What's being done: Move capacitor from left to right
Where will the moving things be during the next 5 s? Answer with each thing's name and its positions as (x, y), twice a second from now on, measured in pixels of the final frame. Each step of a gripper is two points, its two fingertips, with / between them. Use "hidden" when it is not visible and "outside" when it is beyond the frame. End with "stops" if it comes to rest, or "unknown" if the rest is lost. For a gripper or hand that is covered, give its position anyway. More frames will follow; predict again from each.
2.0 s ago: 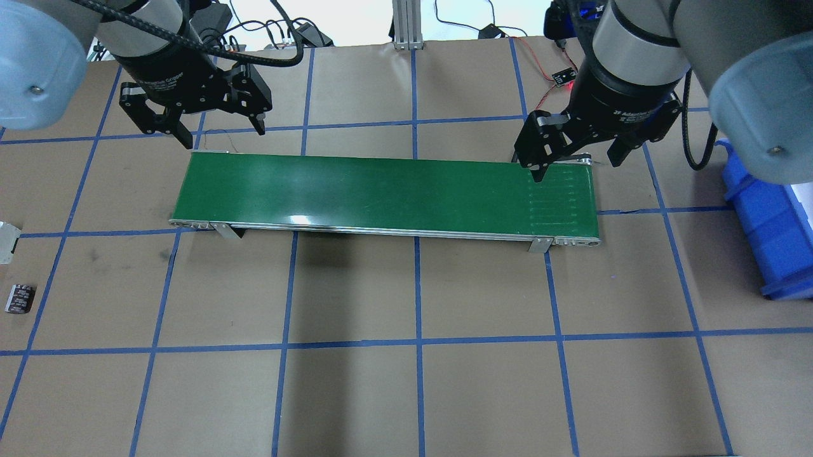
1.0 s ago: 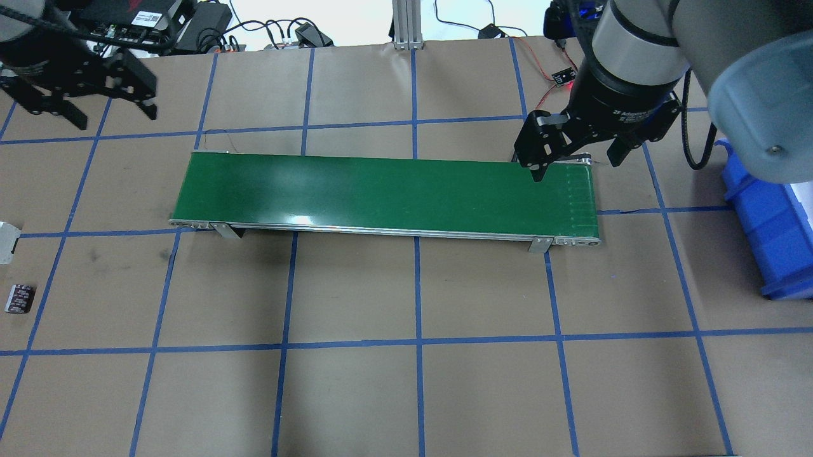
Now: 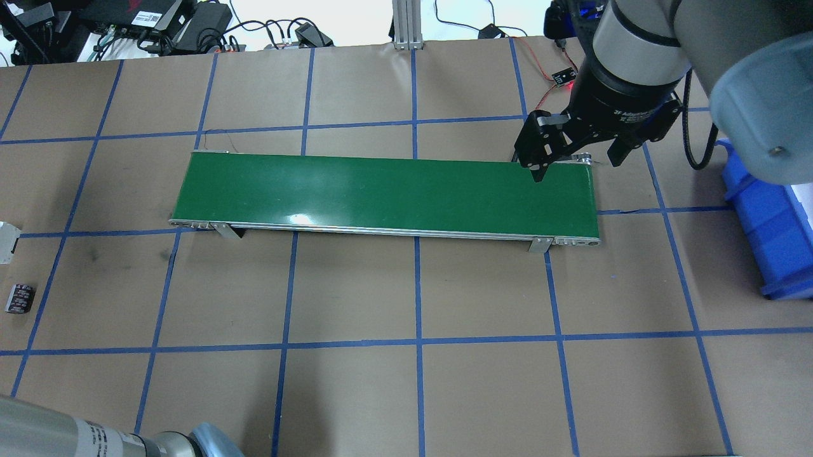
small black capacitor: (20, 298) (20, 298) (20, 298) (20, 298) (20, 298) (18, 295) (11, 284) (61, 217) (168, 178) (201, 157) (213, 157)
robot's left gripper: outside outside/(35, 251) outside/(38, 271) (2, 291)/(42, 286) (6, 304)/(31, 302) (16, 309)/(31, 308) (6, 279)/(21, 278) (85, 203)/(103, 202) (171, 185)/(189, 184) (192, 163)/(208, 163) (204, 159)/(220, 159)

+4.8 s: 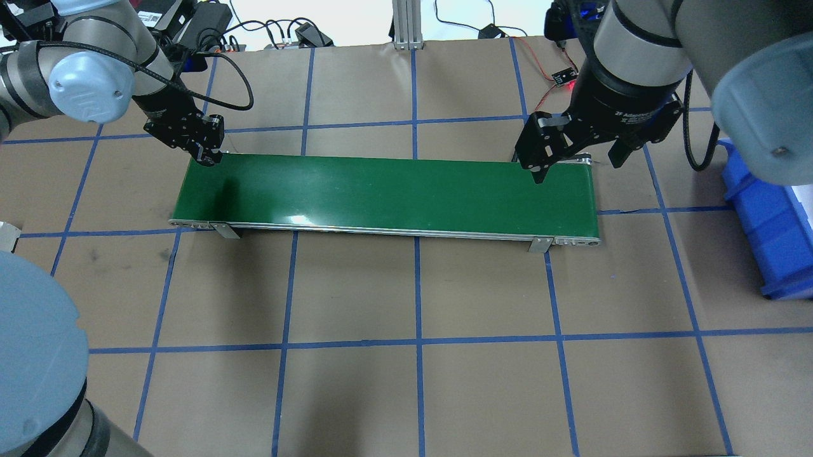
small black capacitor: (211, 152) (217, 166) (228, 175) (254, 174) (275, 175) (295, 175) (321, 175) (343, 176) (365, 177) (388, 178) (412, 179)
robot's left gripper: (202, 159)/(218, 159) (211, 174)/(227, 174) (221, 182)/(236, 182) (219, 165)/(262, 163) (200, 171)/(253, 167) (177, 158)/(241, 153) (170, 144)/(235, 138) stops
robot's right gripper: (538, 177)/(610, 163) (537, 178)/(608, 163) (534, 180)/(604, 166) (531, 178)/(599, 164) (515, 175)/(573, 164) (509, 185)/(560, 177) (506, 177)/(556, 170) (500, 174)/(549, 169) (499, 171)/(548, 165) (505, 168)/(550, 168) (512, 165)/(556, 164)

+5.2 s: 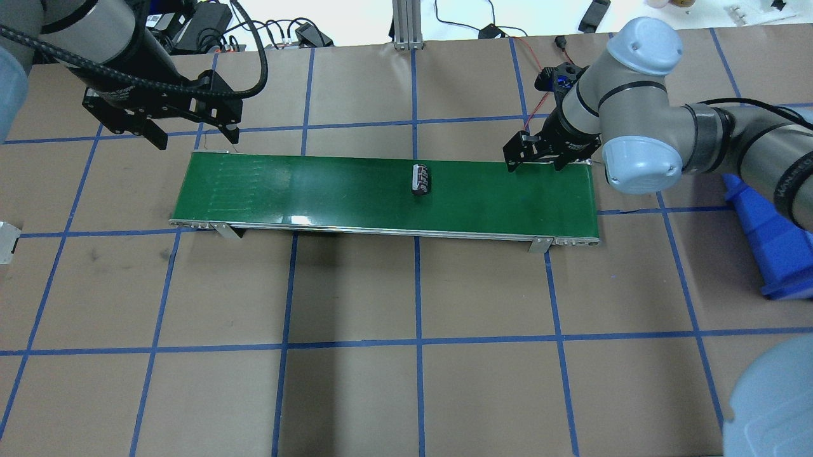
small black capacitor: (420, 179) (444, 180) (467, 181) (490, 182) (513, 182) (543, 169) (626, 135) (720, 124) hidden (804, 192) hidden
robot's right gripper: (513, 164)/(557, 163) (507, 167)/(549, 168) (501, 162)/(543, 169) (490, 163)/(531, 170) (499, 173)/(539, 179) (528, 178)/(546, 179) (609, 132)/(628, 128) (757, 127)/(775, 117) outside (804, 188)/outside outside

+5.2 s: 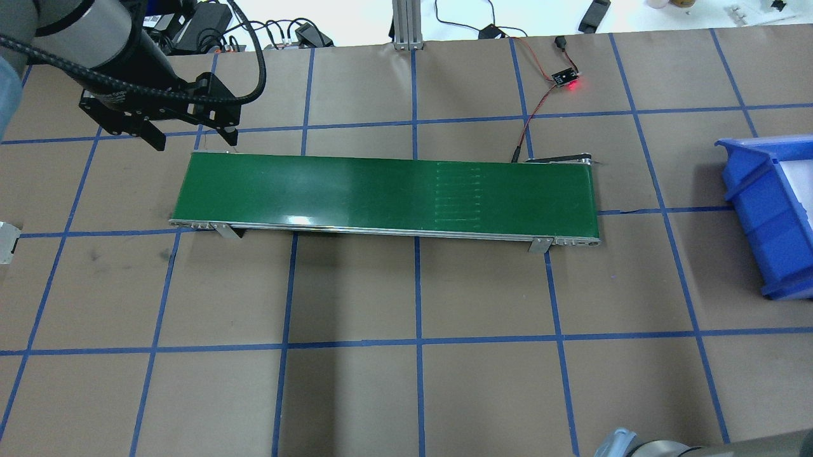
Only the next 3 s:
robot's right gripper: outside (704, 119)/(762, 95) (529, 139)/(596, 129) (500, 149)/(569, 142) (502, 146)/(571, 139) (502, 139)/(572, 132) (496, 127)/(567, 119)

